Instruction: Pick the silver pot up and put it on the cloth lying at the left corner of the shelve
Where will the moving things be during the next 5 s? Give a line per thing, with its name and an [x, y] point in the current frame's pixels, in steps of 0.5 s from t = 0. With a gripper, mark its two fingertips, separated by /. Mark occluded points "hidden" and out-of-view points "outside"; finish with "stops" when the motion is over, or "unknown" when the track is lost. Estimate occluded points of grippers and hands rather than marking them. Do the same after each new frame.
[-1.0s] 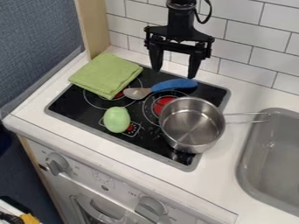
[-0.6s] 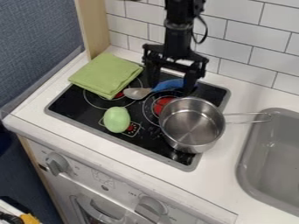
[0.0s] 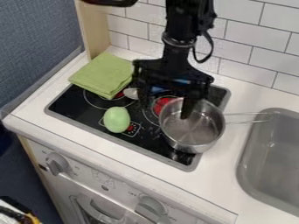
silver pot: [194, 124] [194, 124] [194, 124] [196, 125] [206, 128] [191, 92] [143, 69] [115, 61] [109, 64] [106, 67] [104, 67]
black robot gripper: [145, 108]/[184, 119] [144, 131]/[183, 134] [152, 142]/[185, 139] [161, 150]/[182, 145] [171, 141]/[180, 138] [158, 109]/[165, 106] [114, 87]/[121, 83] [90, 79]/[96, 76] [85, 81]/[92, 78] [83, 82]/[93, 78] [81, 74]/[107, 66]

